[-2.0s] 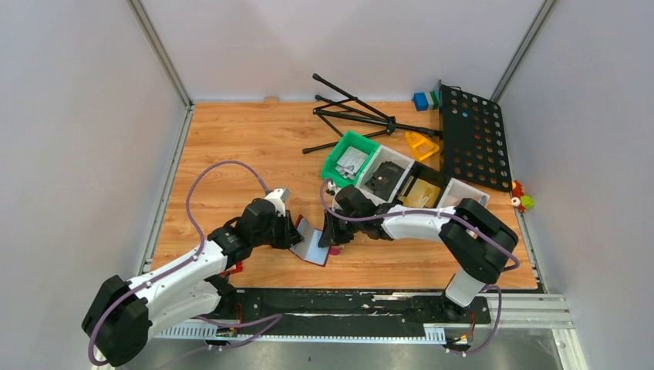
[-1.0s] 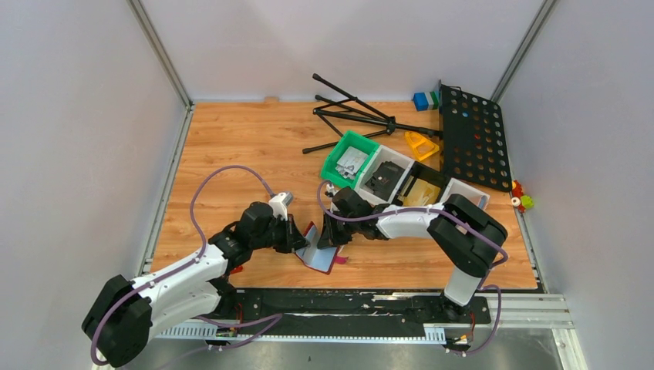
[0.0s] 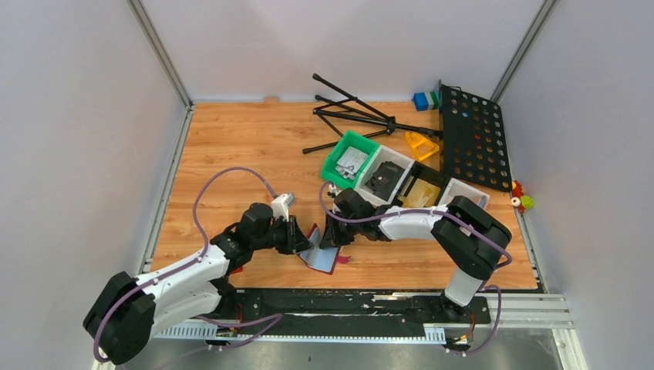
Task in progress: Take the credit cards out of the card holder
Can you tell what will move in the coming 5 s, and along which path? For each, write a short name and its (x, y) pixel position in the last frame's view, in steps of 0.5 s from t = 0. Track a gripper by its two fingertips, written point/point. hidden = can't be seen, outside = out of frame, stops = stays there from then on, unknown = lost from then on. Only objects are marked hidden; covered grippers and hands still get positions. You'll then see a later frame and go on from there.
red card holder: (319, 250) (320, 251) (321, 252) (318, 250) (316, 250) (315, 250) (317, 247) (320, 238) (327, 228) (331, 225) (333, 224)
gold card with black stripe: hidden hidden hidden (324, 253) (326, 256) (325, 256) (327, 252) (332, 241) (343, 230) (347, 226) (348, 225)
gold card with lettering: hidden hidden hidden (315, 248) (313, 248) (312, 247) (313, 244) (316, 236) (321, 227) stops
robot's left gripper: (312, 246)/(313, 246) (314, 248)/(315, 248) (313, 250)/(314, 250) (308, 248)/(308, 248) (305, 248)/(305, 248) (301, 247)/(309, 248) (306, 247)/(306, 247) (312, 237)/(312, 237) (318, 226)/(318, 226) stops
robot's right gripper: (321, 246)/(321, 246) (321, 246)/(321, 246) (321, 246)/(321, 246) (329, 248)/(333, 247) (330, 248)/(339, 247) (319, 252)/(324, 252) (323, 248)/(336, 246) (337, 249)/(357, 246) (349, 245)/(361, 246) (347, 236)/(350, 236) (349, 232)/(349, 232)

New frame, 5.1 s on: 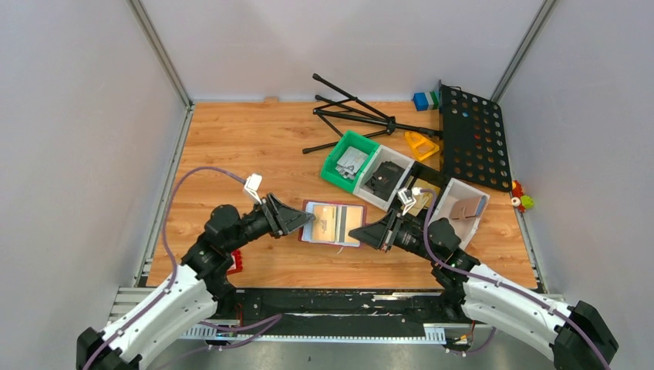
red card holder: (333, 224) (332, 229) (330, 231) (329, 231) (329, 231) (330, 232) (329, 232) (328, 232) (330, 232) (344, 231) (348, 240)
gold card with black stripe: (348, 225) (346, 229) (343, 231) (341, 230) (339, 230) (338, 231) (336, 231) (335, 231) (334, 231) (325, 226) (320, 229)
gold card with lettering: (324, 223) (322, 228) (319, 230) (318, 230) (317, 231) (318, 233) (317, 233) (316, 233) (317, 233) (329, 234) (338, 239)
robot's left gripper: (307, 217)/(313, 214) (313, 229)/(316, 229) (329, 235)/(332, 236) (332, 236)/(332, 236) (329, 237)/(329, 237) (332, 237)/(332, 237) (329, 235)/(329, 235) (330, 236)/(330, 236) (328, 237)/(328, 237) (320, 232)/(320, 232) (315, 235)/(315, 235)
robot's right gripper: (349, 232)/(350, 232) (348, 238)/(348, 238) (344, 237)/(344, 237) (341, 237)/(341, 237) (343, 236)/(343, 237) (343, 237)/(343, 238) (346, 234)/(346, 234) (346, 237)/(345, 237) (348, 237)/(348, 237) (357, 237)/(357, 237) (364, 247)/(368, 249)

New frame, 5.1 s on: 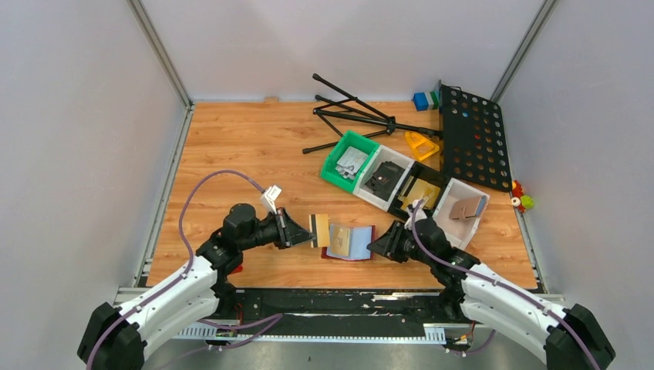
gold card with black stripe: (319, 230) (330, 227) (339, 225) (346, 226) (389, 214) (409, 201) (414, 196) (418, 195) (421, 194) stops
robot's left gripper: (315, 236)/(315, 236) (325, 233)/(325, 233) (334, 230)/(334, 230) (338, 233)/(338, 233) (317, 232)/(328, 234) (300, 237)/(320, 241) (299, 239)/(319, 243) (300, 240)/(320, 245) (305, 246)/(323, 249) (307, 249)/(324, 251) (319, 244)/(333, 253)
robot's right gripper: (368, 246)/(372, 248) (365, 234)/(380, 235) (350, 230)/(354, 228) (348, 229)/(349, 229) (388, 215)/(389, 216) (427, 197)/(427, 198) (430, 190)/(432, 190) (400, 180)/(427, 186) (377, 233)/(397, 236) (377, 255)/(389, 256) (374, 250)/(374, 250)

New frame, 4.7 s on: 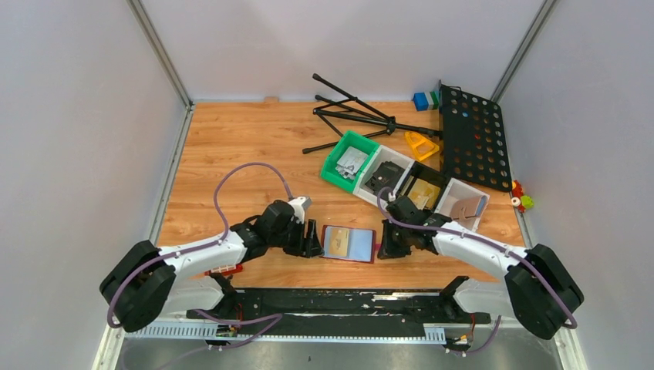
red card holder: (348, 244) (346, 243) (344, 243) (341, 242) (342, 240) (342, 238) (344, 238) (345, 241) (344, 243) (338, 239) (333, 235)
gold card with lettering: (339, 242) (338, 241) hidden hidden hidden hidden hidden hidden (339, 243) (331, 238) (324, 234)
robot's left gripper: (310, 250)/(324, 252) (325, 241)/(340, 256) (335, 241)/(348, 264) (343, 248)/(351, 264) (350, 252)/(350, 253) (351, 254)/(352, 255) (352, 255)/(353, 257) (355, 255)/(357, 259) (331, 233)/(343, 247) (311, 234)/(322, 239) (320, 238)/(320, 239)
robot's right gripper: (378, 256)/(379, 256) (369, 249)/(370, 249) (361, 249)/(361, 249) (356, 247)/(357, 247) (352, 242)/(370, 248) (358, 233)/(378, 245) (354, 237)/(368, 246) (357, 242)/(361, 245) (358, 246)/(359, 246) (353, 235)/(353, 235) (350, 238)/(351, 238)

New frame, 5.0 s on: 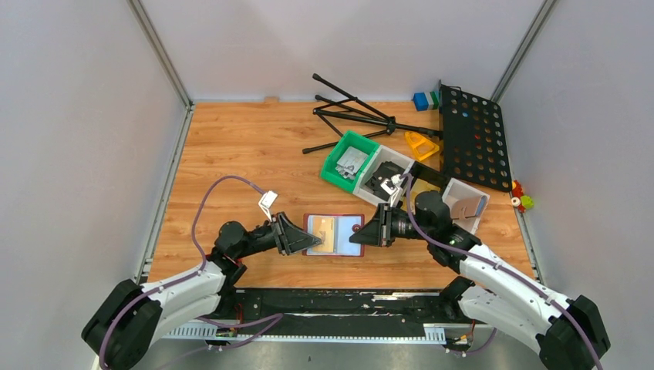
robot's right gripper: (350, 238)/(351, 238) (350, 239)/(352, 238) (366, 228)/(375, 226) (349, 232)/(351, 231) (339, 232)/(341, 231) (336, 231)/(336, 231) (332, 230)/(333, 229) (334, 229)/(335, 229) (341, 230)/(341, 230) (337, 237)/(338, 236) (337, 235)/(337, 234)

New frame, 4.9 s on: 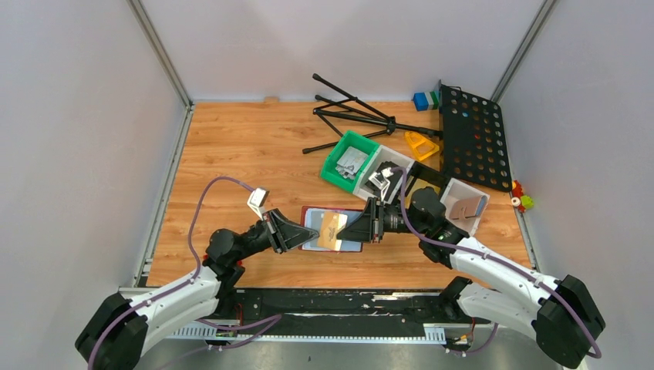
red card holder: (332, 229) (327, 225) (318, 228) (314, 233) (314, 237) (316, 241) (320, 248) (323, 250) (326, 252) stops
gold card with lettering: (331, 231) (338, 228) (388, 207) (411, 197) (415, 195) (420, 195) stops
robot's left gripper: (318, 232)/(318, 232) (315, 228)/(315, 228) (305, 227)/(305, 227) (305, 237)/(305, 237) (306, 238)/(306, 238) (307, 241)/(307, 241) (310, 247)/(311, 247) (310, 248)/(312, 248) (311, 250)/(312, 250) (316, 252)/(316, 252) (320, 252)/(320, 252)
robot's right gripper: (337, 235)/(337, 234) (344, 231)/(344, 230) (391, 212)/(391, 212) (419, 203)/(420, 203) (419, 190)/(426, 195) (401, 184)/(419, 190) (344, 245)/(355, 244) (331, 250)/(339, 249) (331, 252)/(337, 252) (330, 252)/(334, 252) (332, 251)/(341, 251)

